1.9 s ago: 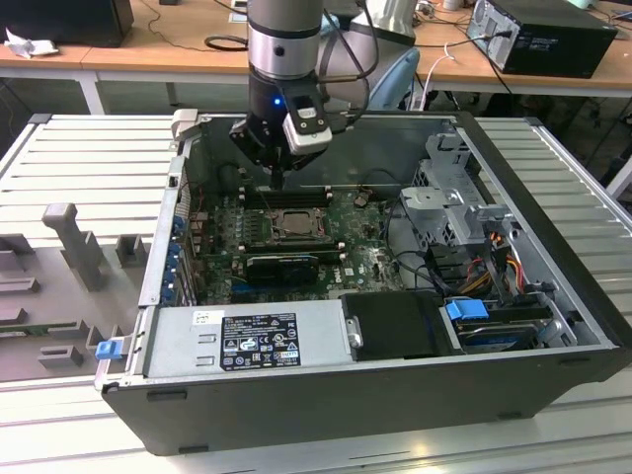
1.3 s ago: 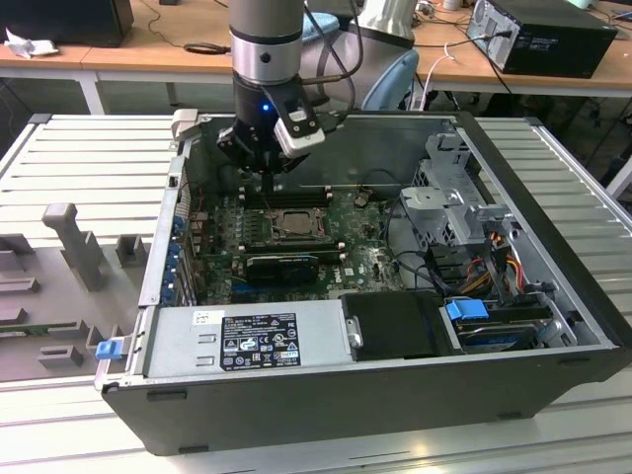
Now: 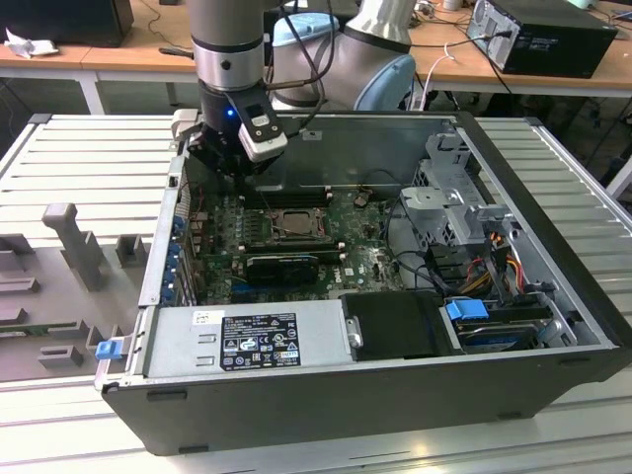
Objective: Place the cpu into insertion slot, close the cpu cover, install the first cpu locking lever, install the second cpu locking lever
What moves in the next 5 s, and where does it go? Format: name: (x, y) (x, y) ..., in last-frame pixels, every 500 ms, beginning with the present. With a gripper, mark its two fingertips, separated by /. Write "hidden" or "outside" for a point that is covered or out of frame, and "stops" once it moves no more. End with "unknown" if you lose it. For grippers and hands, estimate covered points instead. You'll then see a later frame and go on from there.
metal CPU locking lever: (266, 201) (266, 201) (267, 201) (269, 199) (283, 201) (292, 201) stops
gripper: (241, 194)/(241, 194) (243, 190)/(243, 190) (247, 189)/(247, 189) (258, 189)/(257, 189) (275, 189)/(275, 189) (286, 192)/(286, 192) (286, 195)/(286, 195) (287, 194)/(287, 194) (291, 195)/(291, 195) stops

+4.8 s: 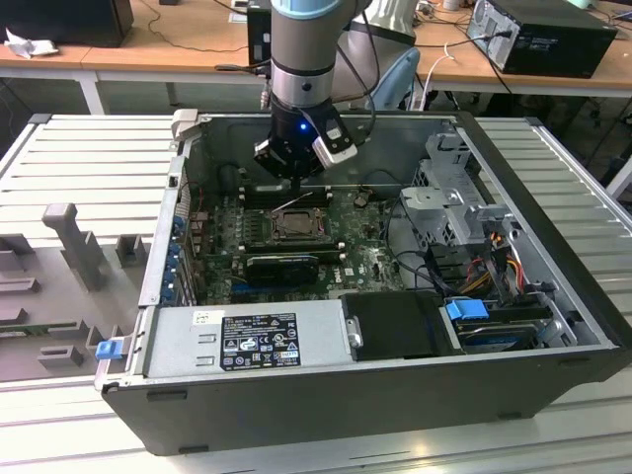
gripper: (295, 195)/(294, 195) (296, 196)/(295, 196) (298, 197)/(298, 197) (301, 199)/(300, 200) (302, 201)/(302, 201) (304, 203)/(304, 203) stops

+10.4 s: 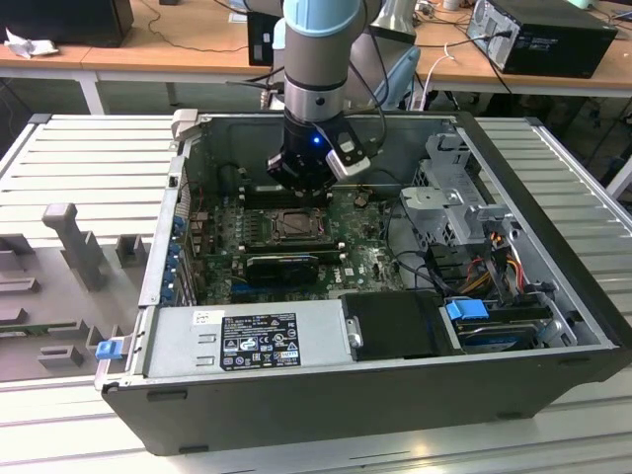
gripper: (307, 207)/(306, 207) (307, 208)/(306, 208) (307, 206)/(307, 206) (308, 203)/(307, 203) (308, 207)/(308, 207) (309, 210)/(308, 210) (309, 213)/(309, 213) (310, 218)/(310, 218) (310, 217)/(310, 217) (310, 227)/(310, 227) (308, 228)/(307, 228)

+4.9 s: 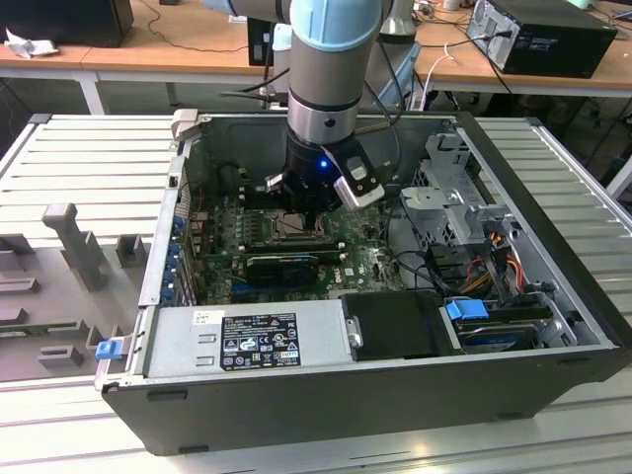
gripper: (308, 228)/(308, 228) (304, 230)/(304, 230) (295, 232)/(294, 232) (292, 234)/(292, 234) (287, 236)/(287, 236) (286, 242)/(285, 242) (281, 239)/(280, 239) (278, 242)/(277, 242) (272, 242)/(271, 242) stops

